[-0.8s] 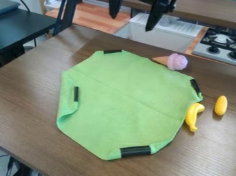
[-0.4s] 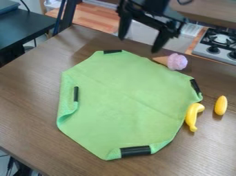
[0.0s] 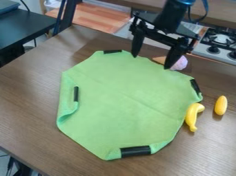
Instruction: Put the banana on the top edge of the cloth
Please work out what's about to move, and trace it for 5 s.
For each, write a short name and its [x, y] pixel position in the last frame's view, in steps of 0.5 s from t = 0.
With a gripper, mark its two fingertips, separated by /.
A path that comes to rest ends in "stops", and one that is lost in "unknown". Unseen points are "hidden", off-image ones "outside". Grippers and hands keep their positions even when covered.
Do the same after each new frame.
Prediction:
yellow toy banana: [193, 115] [193, 115] [193, 115] [193, 115] [193, 115] [197, 117] [200, 119] [203, 120] [185, 114] [163, 106] [140, 98]
black robot gripper: [134, 57]/[166, 69] [153, 83]/[185, 92] [167, 103]/[198, 111] [174, 108]/[205, 115] [182, 109]/[214, 116] [187, 114]/[219, 122] [190, 118]/[214, 125] [192, 119]/[209, 125] [175, 112]/[188, 118] [152, 103]/[164, 110] [129, 94]/[139, 102]

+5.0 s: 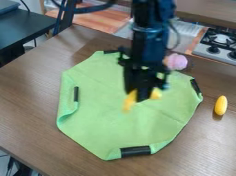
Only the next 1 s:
yellow toy banana: [140, 98] [133, 112] [125, 125]
black robot gripper: [129, 94]/[139, 102] [123, 107]/[132, 116] [116, 119]/[124, 129]

